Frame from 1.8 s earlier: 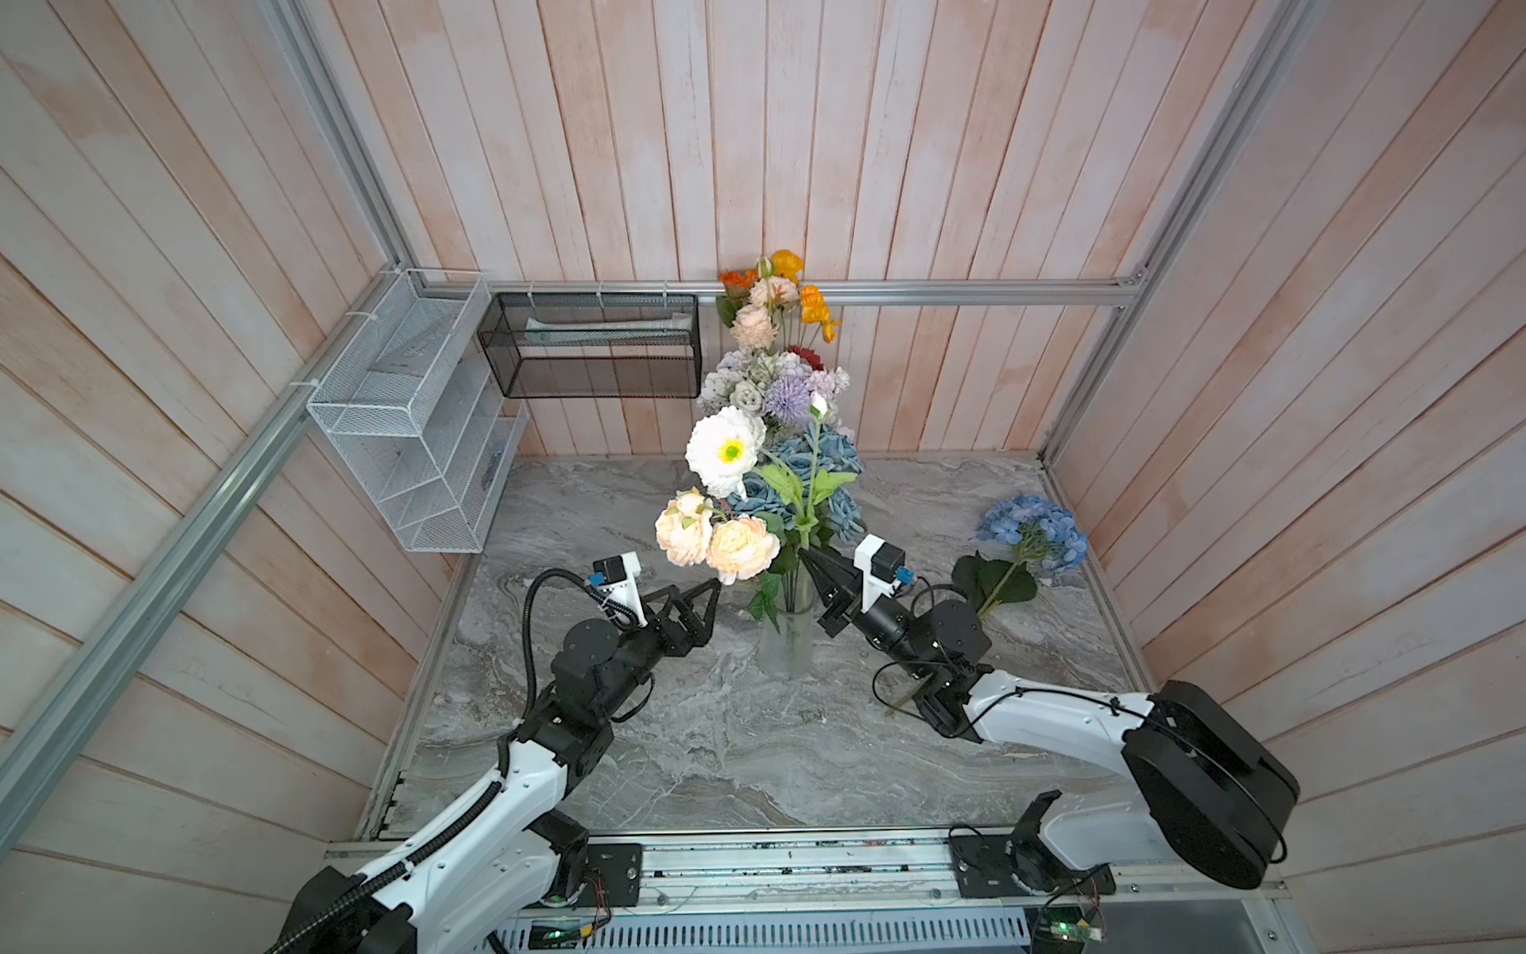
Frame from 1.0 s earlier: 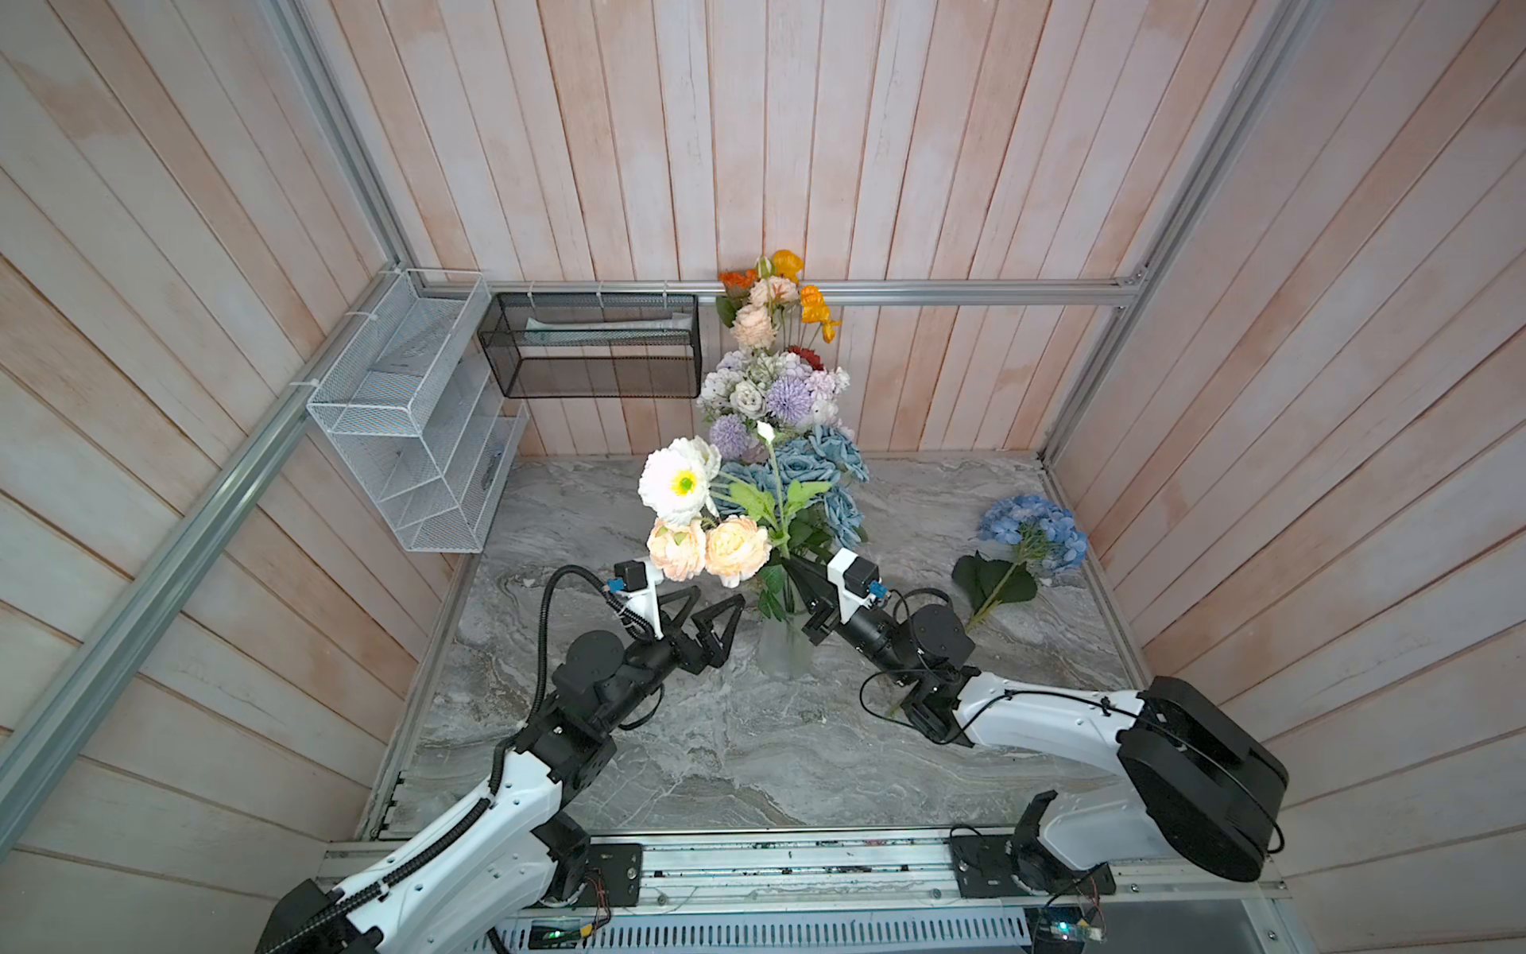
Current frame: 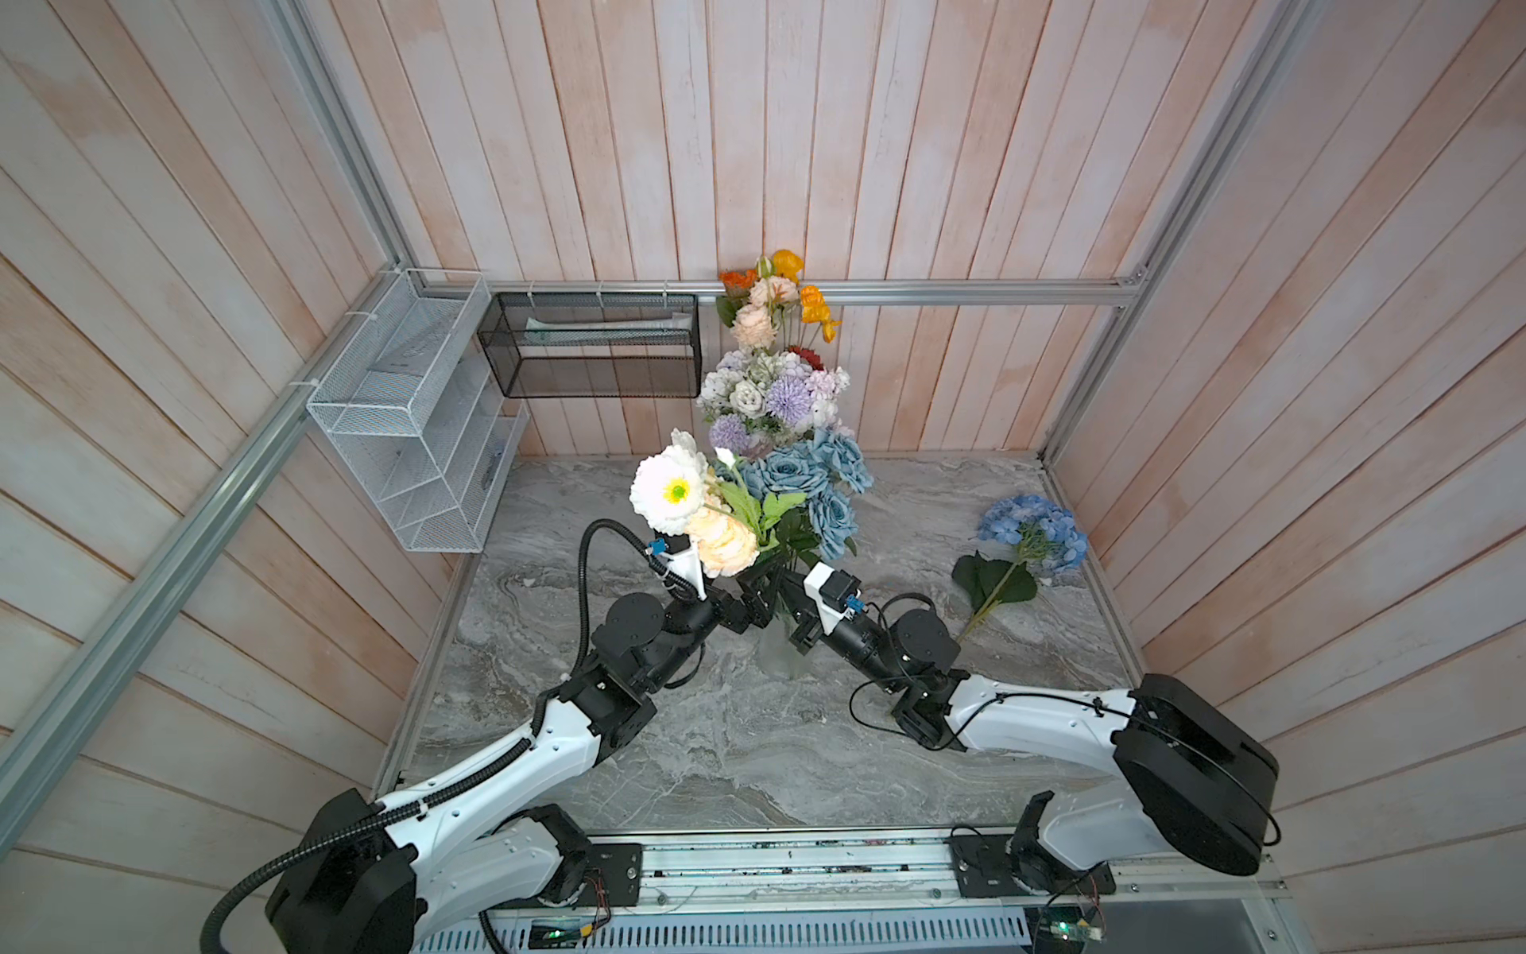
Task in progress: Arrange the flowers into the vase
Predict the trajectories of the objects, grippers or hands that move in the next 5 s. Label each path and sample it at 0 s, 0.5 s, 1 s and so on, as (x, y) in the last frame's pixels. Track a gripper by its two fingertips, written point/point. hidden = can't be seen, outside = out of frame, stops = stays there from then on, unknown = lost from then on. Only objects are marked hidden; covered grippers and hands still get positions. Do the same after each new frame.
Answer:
white poppy stem with green leaves: (720, 515) (711, 482) stops
blue hydrangea stem: (1011, 565) (1011, 565) (1011, 565) (1011, 565) (1011, 565) (1010, 565) (1000, 562) (996, 533) (1009, 471) (1009, 379) (954, 338)
robot's right gripper: (766, 571)/(767, 570) (781, 599)/(794, 582) (883, 553)/(901, 547) (995, 575)/(1018, 589) (983, 593)/(1004, 607) (973, 596)/(992, 609) (968, 596)/(981, 605) (974, 599)/(976, 600) (993, 528)/(995, 530) (980, 460)/(981, 460) (902, 451)/(903, 448)

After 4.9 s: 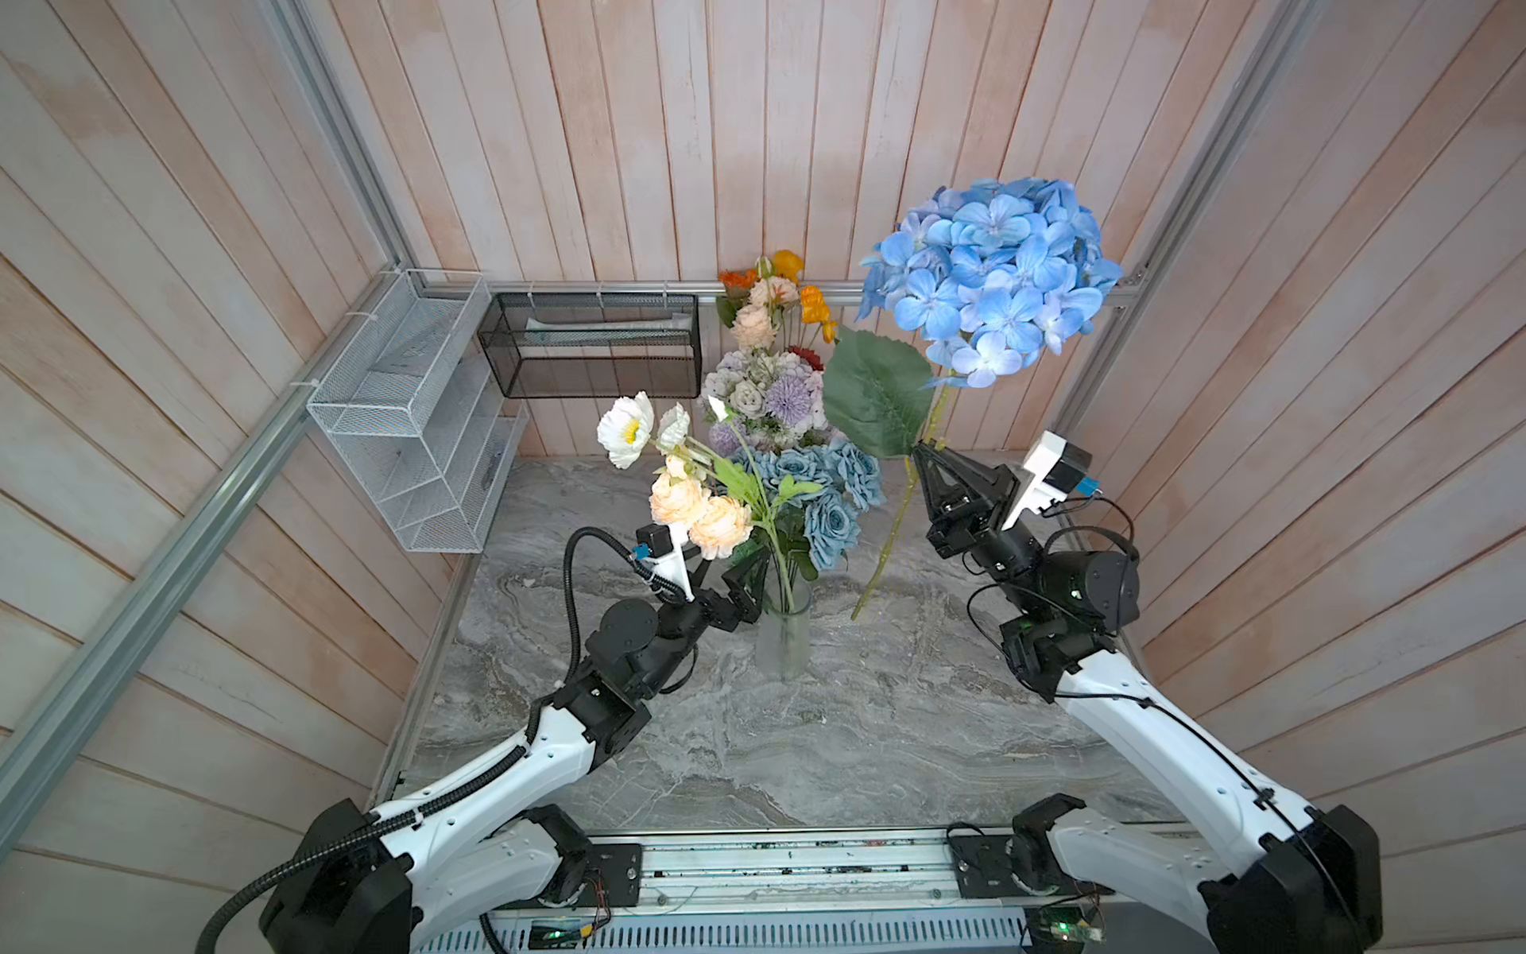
blue hydrangea stem: (966, 332) (906, 366) (847, 401) (801, 455) (791, 479) (776, 497) (789, 509) (822, 523) (849, 520) stops
robot's left gripper: (716, 542)/(767, 551) (715, 544)/(767, 553) (716, 546)/(767, 555) (715, 547)/(767, 556) (714, 548)/(766, 555) (714, 548)/(765, 556) (713, 548)/(764, 556) (700, 559)/(750, 567) (658, 606)/(708, 599) (666, 616)/(713, 601) (712, 601)/(756, 593)
robot's right gripper: (919, 445)/(920, 443) (858, 466)/(859, 463) (821, 480)/(822, 477) (800, 529)/(801, 526) (794, 555)/(796, 552) (782, 572)/(783, 569) (778, 589)/(787, 573) (797, 626)/(822, 581) (813, 658)/(849, 616) (793, 640)/(829, 600) (770, 624)/(801, 582)

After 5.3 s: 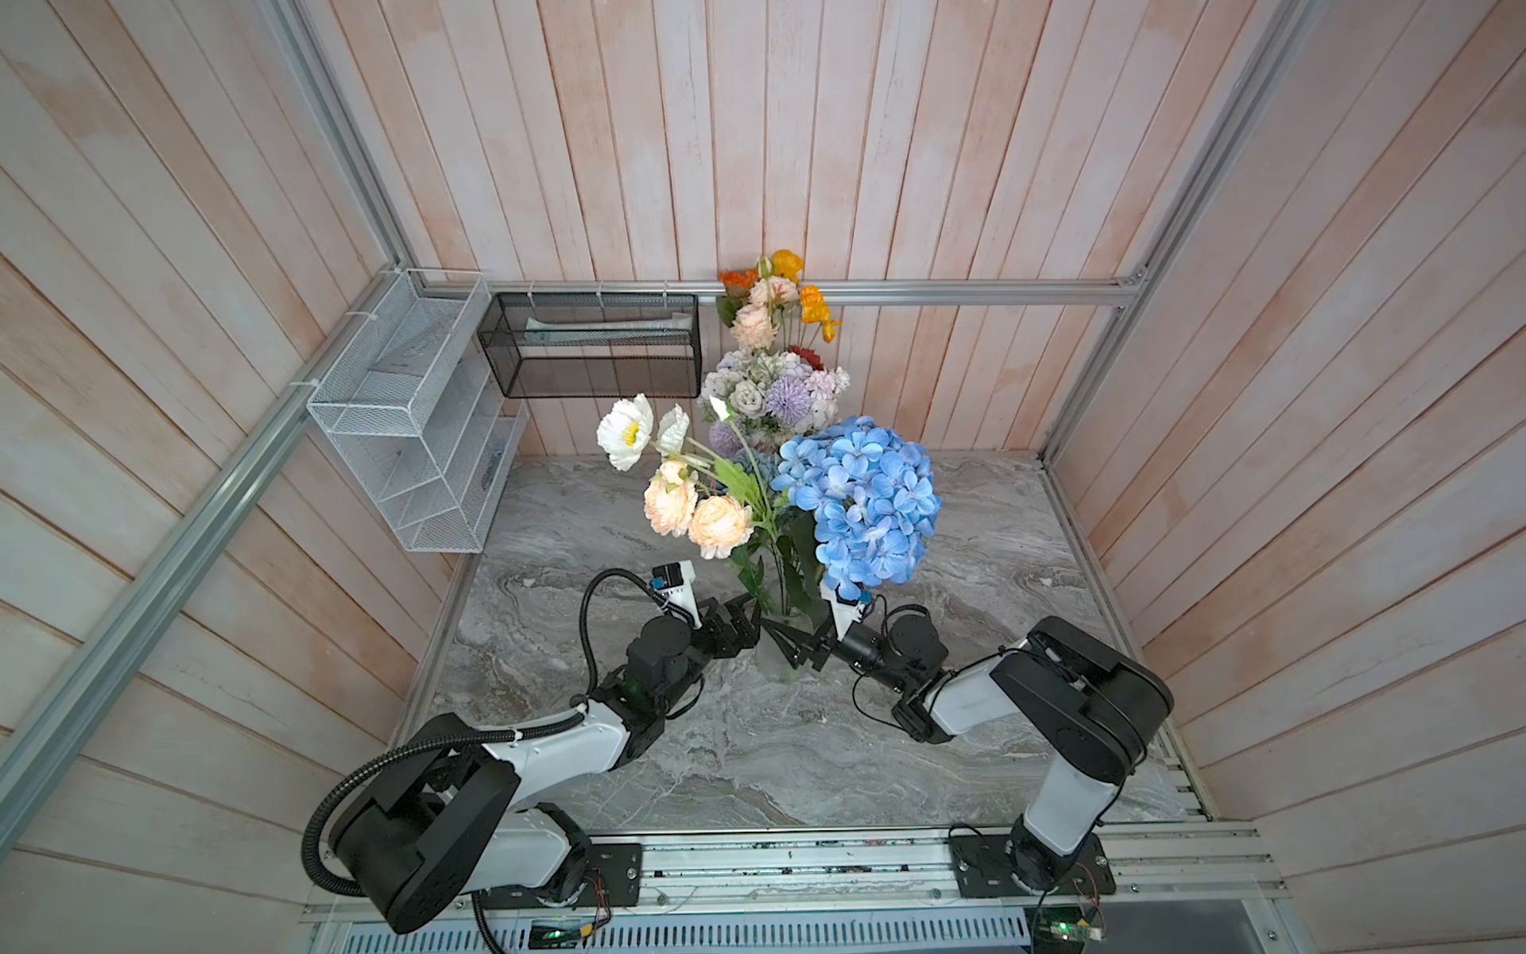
white poppy stem with green leaves: (706, 484) (756, 444) (792, 420) (829, 396) (864, 372) (892, 349) (920, 327) (935, 324) stops
blue hydrangea stem: (849, 520) (866, 487) (911, 458) (956, 430) (994, 407) (1005, 401) (1016, 395) (1030, 399) stops
clear glass vase: (782, 632) (785, 627) (832, 590) (880, 552) (919, 520) (922, 506) stops
peach rose stem: (715, 532) (741, 510) (782, 486) (823, 461) (859, 436) (874, 409) (889, 382) (901, 375) stops
dusty blue rose bunch: hidden hidden hidden hidden (949, 435) (961, 419) (973, 402) (983, 402) stops
robot's left gripper: (718, 601)/(762, 594) (713, 596)/(758, 590) (685, 592)/(732, 583) (679, 597)/(726, 587) (678, 598)/(726, 589) (679, 600)/(727, 591) (678, 601)/(727, 592) (678, 599)/(727, 590) (670, 593)/(719, 584) (589, 580)/(647, 564) (542, 591)/(602, 573)
robot's right gripper: (762, 620)/(790, 580) (765, 610)/(785, 581) (793, 598)/(817, 570) (873, 548)/(907, 531) (907, 504)/(945, 498) (931, 474)/(970, 479) (914, 456)/(951, 461) (906, 453)/(962, 460) (907, 474)/(964, 479) (927, 528)/(986, 534) (961, 571)/(1020, 577)

